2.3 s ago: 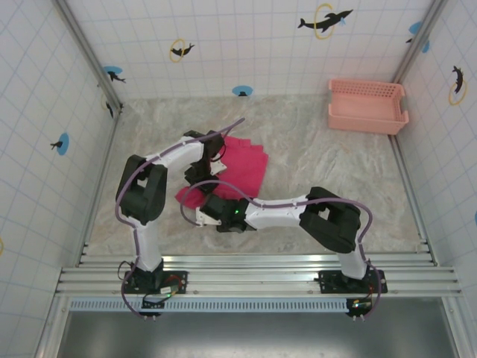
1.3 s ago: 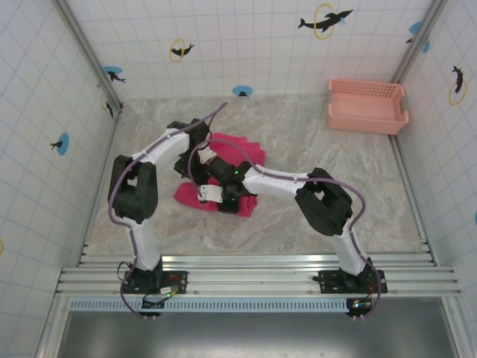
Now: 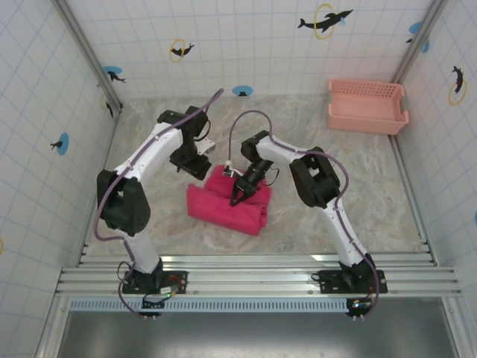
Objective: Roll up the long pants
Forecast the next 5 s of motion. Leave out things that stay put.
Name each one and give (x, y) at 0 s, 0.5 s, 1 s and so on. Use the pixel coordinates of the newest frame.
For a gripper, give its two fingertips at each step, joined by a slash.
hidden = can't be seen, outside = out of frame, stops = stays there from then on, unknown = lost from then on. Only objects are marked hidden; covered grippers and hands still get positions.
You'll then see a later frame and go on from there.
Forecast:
magenta long pants: (230, 202) (230, 202) (233, 196) (233, 194) (231, 195) (228, 199) (225, 204) (226, 200) (229, 191) (232, 181) (232, 181)
robot's left gripper: (185, 169)/(202, 179) (196, 189)/(212, 196) (201, 190)/(216, 197) (201, 190)/(216, 197) (201, 190)/(216, 198) (199, 187)/(214, 196) (197, 185)/(212, 195) (194, 174)/(211, 185) (191, 168)/(208, 178) (186, 161)/(204, 172) (205, 164)/(226, 172)
robot's right gripper: (233, 205)/(234, 205) (233, 203)/(234, 203) (241, 187)/(247, 185) (255, 222)/(259, 207) (249, 227)/(247, 212) (242, 208)/(242, 205) (235, 215)/(235, 212) (229, 218)/(230, 217) (228, 198)/(229, 199) (236, 180)/(237, 181) (235, 179)/(236, 181)

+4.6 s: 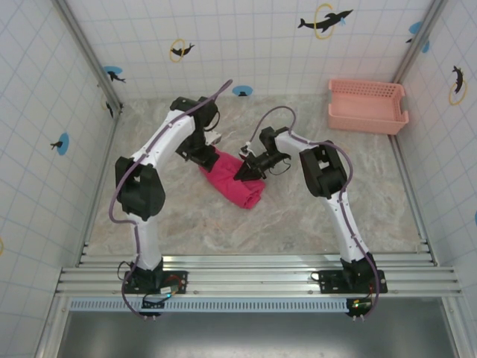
magenta long pants: (233, 179) (232, 181) (232, 181) (232, 181) (232, 181) (229, 182) (228, 180) (239, 162) (246, 119) (296, 77) (348, 59)
robot's left gripper: (189, 160)/(209, 172) (206, 164)/(227, 172) (207, 164)/(228, 172) (206, 165)/(227, 172) (206, 165)/(227, 172) (205, 167)/(226, 173) (208, 156)/(230, 158) (188, 136)/(212, 134) (188, 149)/(210, 147) (183, 155)/(205, 152) (181, 157)/(203, 154)
robot's right gripper: (236, 179)/(237, 181) (235, 180)/(236, 181) (241, 176)/(248, 178) (253, 160)/(264, 159) (236, 170)/(245, 170) (236, 176)/(238, 176) (234, 176)/(237, 176) (244, 161)/(247, 161) (252, 112)/(255, 113) (299, 70)/(302, 72) (351, 57)/(355, 60)

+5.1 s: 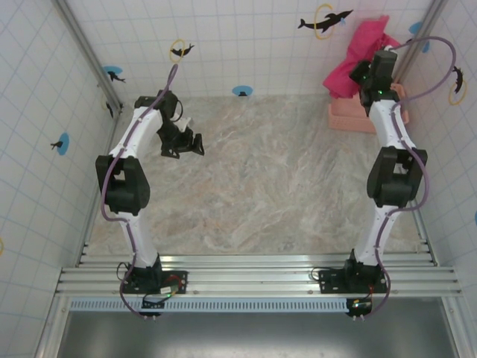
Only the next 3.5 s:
magenta long pants: (360, 58) (386, 86) (378, 92) (359, 104) stops
robot's left gripper: (180, 157)/(203, 154) (182, 161)/(204, 157) (181, 168)/(203, 164) (180, 168)/(202, 165) (170, 152)/(193, 154) (168, 169)/(190, 178) (169, 163)/(192, 173) (168, 161)/(191, 170)
robot's right gripper: (359, 63)/(363, 66) (382, 93)/(386, 97) (372, 97)/(374, 102) (363, 89)/(369, 105) (387, 76)/(404, 100) (337, 162)/(364, 163) (321, 169)/(346, 166) (318, 165)/(344, 162)

